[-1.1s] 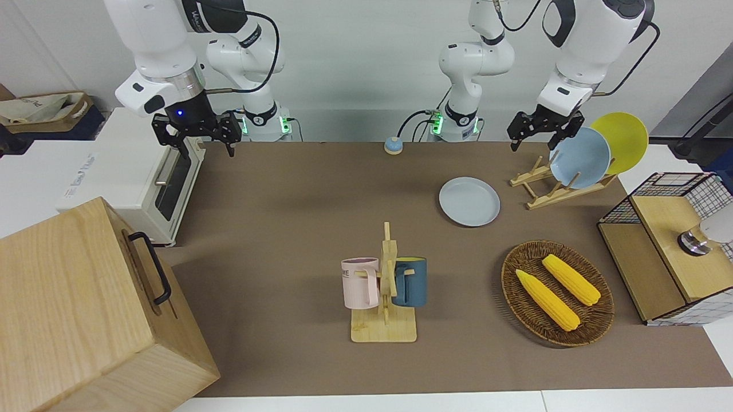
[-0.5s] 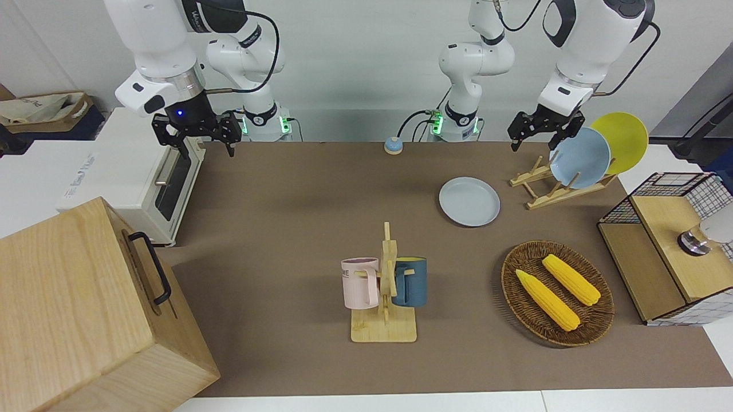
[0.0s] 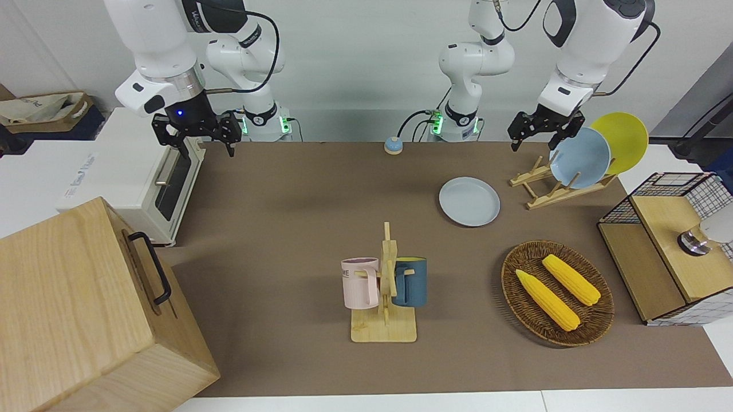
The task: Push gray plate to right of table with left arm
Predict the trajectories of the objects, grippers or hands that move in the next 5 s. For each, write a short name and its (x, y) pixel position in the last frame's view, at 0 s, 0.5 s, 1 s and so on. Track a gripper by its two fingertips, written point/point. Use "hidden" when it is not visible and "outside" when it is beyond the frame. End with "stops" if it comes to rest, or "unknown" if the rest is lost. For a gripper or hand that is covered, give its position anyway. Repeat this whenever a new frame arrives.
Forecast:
gray plate: (470, 201) (470, 201) (470, 201) (470, 201) (470, 201) (470, 201) (470, 201) (469, 201) (468, 201) (457, 201) (437, 200)
robot's left gripper: (514, 150)/(548, 148) (513, 149)/(547, 147) (502, 159)/(534, 157) (494, 171)/(524, 169) (487, 180)/(515, 178) (480, 191)/(507, 189) (478, 194)/(504, 193) (482, 197)/(499, 196) (491, 199)/(492, 198) (490, 199)/(490, 199) (463, 199)/(463, 199)

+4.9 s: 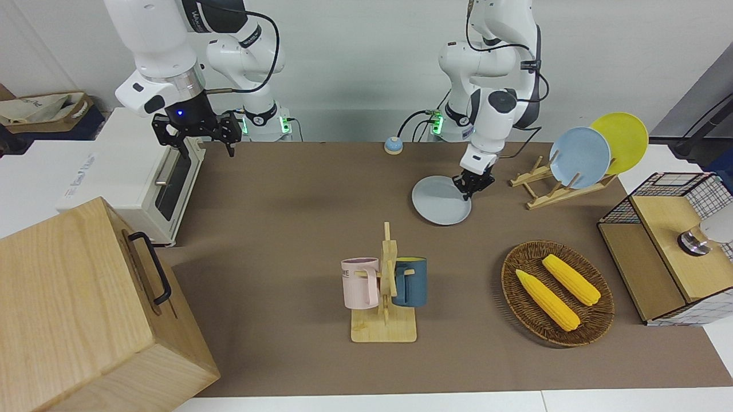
gray plate: (441, 200) (411, 201) (375, 203) (339, 205) (306, 206) (291, 207) stops
robot's left gripper: (467, 199)/(467, 199) (435, 201)/(436, 201) (401, 201)/(402, 201) (364, 201)/(364, 201) (331, 202)/(332, 202) (316, 203)/(316, 203) (308, 203)/(326, 201) (308, 203)/(335, 199) (344, 197)/(373, 192) (408, 171)/(439, 168) (460, 162)/(492, 162)

